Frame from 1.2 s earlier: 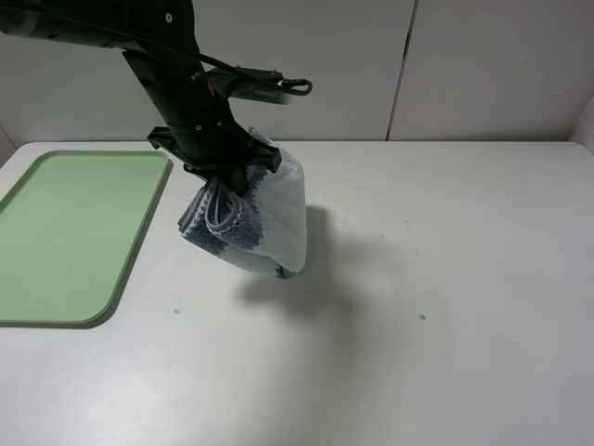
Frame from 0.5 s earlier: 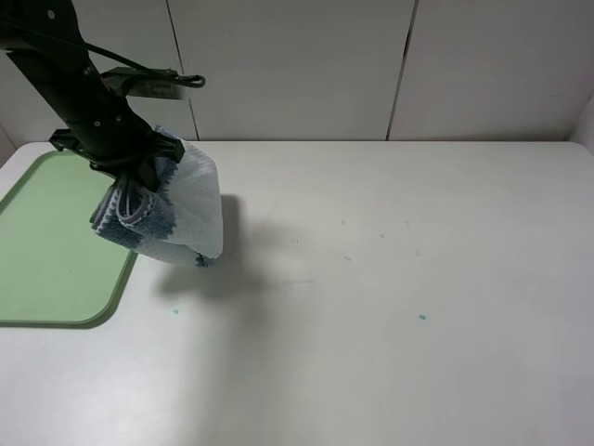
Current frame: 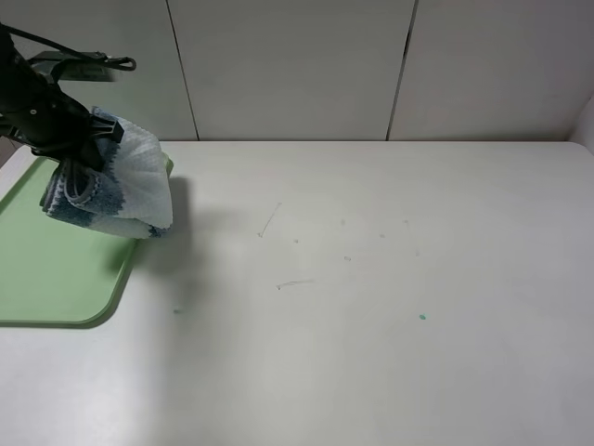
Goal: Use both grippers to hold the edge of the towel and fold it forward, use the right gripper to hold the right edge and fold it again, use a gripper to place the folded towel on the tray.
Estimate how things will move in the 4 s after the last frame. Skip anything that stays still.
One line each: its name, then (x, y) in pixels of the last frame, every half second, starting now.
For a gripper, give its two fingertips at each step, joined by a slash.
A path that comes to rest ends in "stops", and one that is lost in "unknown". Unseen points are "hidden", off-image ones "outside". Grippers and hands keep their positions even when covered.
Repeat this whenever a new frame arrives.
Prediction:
folded blue and white towel: (113, 180) (88, 183) (71, 188) (67, 203) stops
black robot gripper: (89, 172)/(101, 170) (62, 178)/(74, 176) (39, 180)/(59, 178) (3, 180)/(71, 173) (0, 163)/(39, 155) outside outside outside outside

